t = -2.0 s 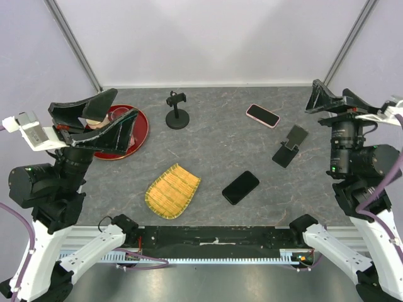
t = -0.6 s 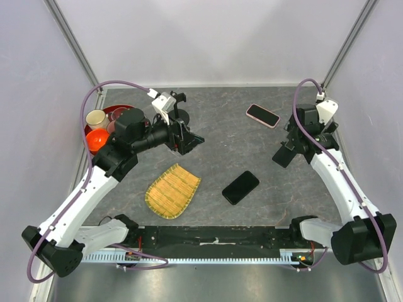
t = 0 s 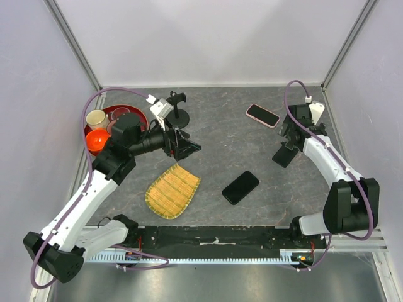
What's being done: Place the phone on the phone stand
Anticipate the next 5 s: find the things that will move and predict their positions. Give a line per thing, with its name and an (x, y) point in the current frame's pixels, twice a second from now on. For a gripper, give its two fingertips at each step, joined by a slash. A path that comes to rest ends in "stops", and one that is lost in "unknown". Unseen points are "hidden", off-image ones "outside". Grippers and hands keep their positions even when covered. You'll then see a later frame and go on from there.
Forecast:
black folding phone stand: (290, 146) (290, 146) (295, 147) (323, 161) (335, 176) (333, 178) stops
robot's left gripper: (190, 136)/(200, 145) (190, 135)/(199, 144) (191, 136)/(200, 144) (192, 136)/(200, 144) (194, 138)/(202, 146) (195, 137)/(202, 145) (195, 138)/(202, 145) (195, 138)/(203, 145) (196, 129)/(204, 136) (191, 135)/(201, 142) (191, 136)/(201, 142)
robot's right gripper: (289, 133)/(309, 142) (291, 131)/(309, 142) (300, 132)/(313, 144) (334, 147)/(343, 162) (349, 167)/(353, 185) (346, 170)/(348, 187) (340, 157)/(350, 176) (277, 138)/(299, 147) (238, 169)/(258, 178) (233, 180)/(250, 193) (233, 180)/(249, 194)

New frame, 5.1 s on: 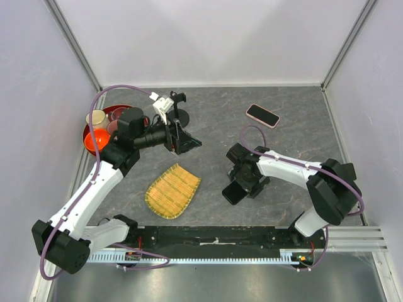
black phone: (241, 187) (241, 187) (241, 187) (239, 184) (250, 174) (287, 156) (343, 154) (357, 163) (356, 169) (353, 170) (351, 170)
robot's right gripper: (233, 181)/(249, 195) (234, 181)/(247, 195) (234, 182)/(247, 195) (234, 179)/(246, 191) (245, 166)/(258, 180) (286, 143)/(296, 160) (339, 144)/(347, 164) (353, 156)/(360, 175) (351, 162)/(358, 180) (347, 162)/(354, 180) (345, 163)/(351, 181)

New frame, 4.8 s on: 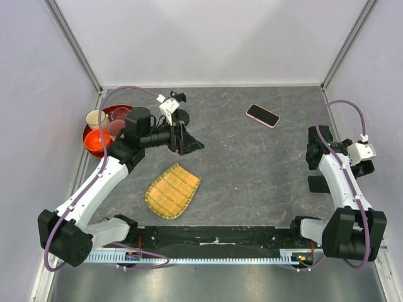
robot's left gripper: (195, 140)/(204, 145) (195, 140)/(204, 145) (195, 140)/(204, 145) (195, 140)/(204, 145) (195, 140)/(204, 145) (195, 140)/(203, 145) (195, 140)/(203, 145) (194, 139)/(203, 145) (175, 129)/(189, 133) (173, 124)/(184, 125) (166, 103)/(177, 104)
robot's right gripper: (345, 162)/(352, 180) (345, 163)/(351, 181) (345, 164)/(351, 182) (344, 164)/(351, 181) (341, 161)/(351, 182) (340, 158)/(352, 179) (321, 138)/(341, 155) (261, 134)/(280, 138) (216, 122)/(233, 123) (216, 99)/(234, 98) (236, 113)/(253, 113)

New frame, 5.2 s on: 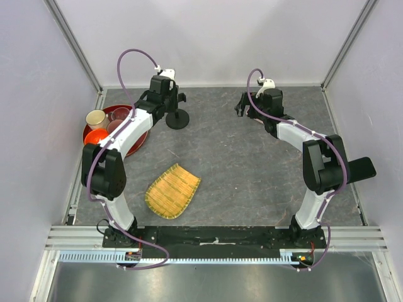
phone in pink case: (263, 116) (263, 116) (263, 116) (263, 116) (263, 116) (262, 116) (257, 115) (251, 114) stops
black round-base phone holder: (177, 111) (179, 112) (186, 118) stops
robot's left gripper: (167, 104)/(175, 105) (170, 103)/(170, 103) (175, 107)/(175, 107) (172, 111)/(188, 114) (180, 107)/(195, 110) (184, 104)/(198, 109) stops
robot's right gripper: (237, 108)/(254, 108) (236, 108)/(253, 107) (240, 111)/(258, 109) (275, 108)/(293, 112) (268, 108)/(283, 116) (265, 111)/(279, 118) (238, 124)/(254, 128) (246, 111)/(264, 117) stops

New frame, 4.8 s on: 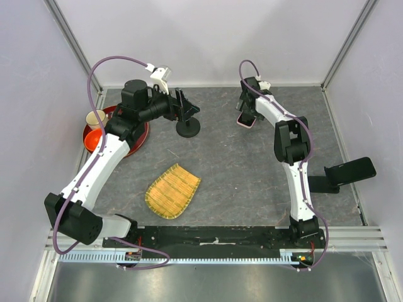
phone in pink case: (250, 114) (250, 114) (251, 118) (251, 124) (251, 125) (251, 129) (241, 128) (223, 125) (209, 133) (210, 129) (194, 122)
robot's left gripper: (185, 104)/(199, 109) (186, 105)/(199, 109) (186, 105)/(199, 109) (186, 105)/(199, 109) (186, 105)/(199, 109) (186, 105)/(199, 109) (186, 105)/(199, 109) (197, 113)/(207, 116) (209, 120)/(214, 122) (211, 121)/(211, 121) (188, 113)/(188, 113)
robot's right gripper: (244, 111)/(260, 117) (245, 112)/(261, 118) (246, 119)/(260, 122) (244, 126)/(261, 128) (245, 127)/(259, 128) (245, 128)/(260, 128) (240, 126)/(255, 122) (216, 135)/(227, 122) (209, 143)/(219, 127) (211, 140)/(222, 125) (194, 132)/(208, 114)

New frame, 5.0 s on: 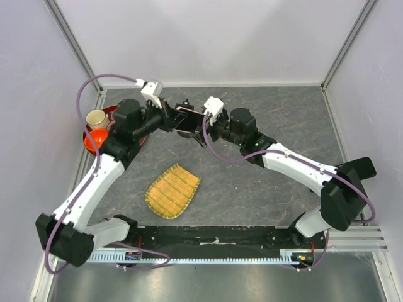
phone in pink case: (193, 121) (163, 110) (161, 106) (179, 110) (185, 112) (192, 114) (200, 115) (210, 118) (215, 132) (216, 135) (215, 137)
robot's left gripper: (185, 113)/(185, 113) (149, 105)/(149, 105) (154, 103)/(154, 103) (168, 105)/(169, 105) (174, 106)/(174, 106) (182, 109)/(182, 109) (178, 107)/(183, 107) (178, 90)/(187, 94) (211, 121)/(213, 130) (213, 124)/(216, 134) (213, 120)/(216, 131)
robot's right gripper: (192, 132)/(206, 114) (188, 124)/(200, 113) (179, 124)/(182, 122) (182, 122)/(184, 124) (191, 120)/(192, 121) (196, 115)/(197, 116) (209, 112)/(209, 112) (215, 118)/(216, 117) (219, 132)/(220, 131) (219, 136)/(220, 134) (220, 137)/(220, 135)

